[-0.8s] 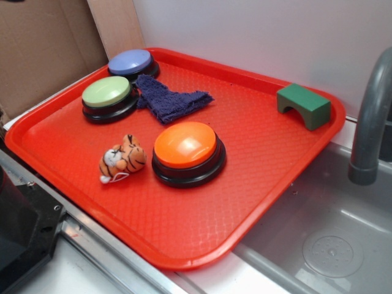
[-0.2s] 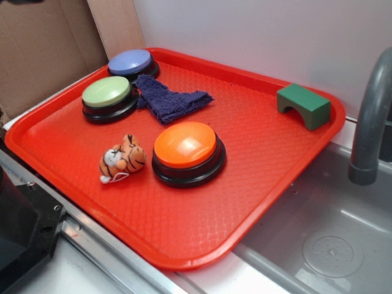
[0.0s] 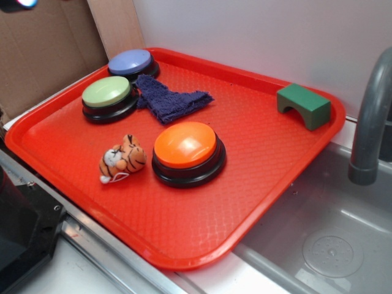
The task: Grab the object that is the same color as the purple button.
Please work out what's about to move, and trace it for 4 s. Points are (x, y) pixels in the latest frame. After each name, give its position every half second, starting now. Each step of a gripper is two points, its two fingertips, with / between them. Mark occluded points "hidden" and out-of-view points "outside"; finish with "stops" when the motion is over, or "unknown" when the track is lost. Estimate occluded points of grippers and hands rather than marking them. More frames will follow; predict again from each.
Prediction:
dark purple cloth: (169, 100) (169, 100) (169, 100) (169, 100) (169, 100) (170, 100) (163, 74) (148, 38) (123, 9)
robot's right gripper: (39, 15)/(86, 2) (120, 57)/(168, 34) (149, 107)/(184, 84) (151, 117)/(183, 96) (154, 117)/(182, 96) (157, 115)/(178, 100) (161, 95)/(182, 85) (149, 48)/(175, 43) (134, 15)/(155, 13)

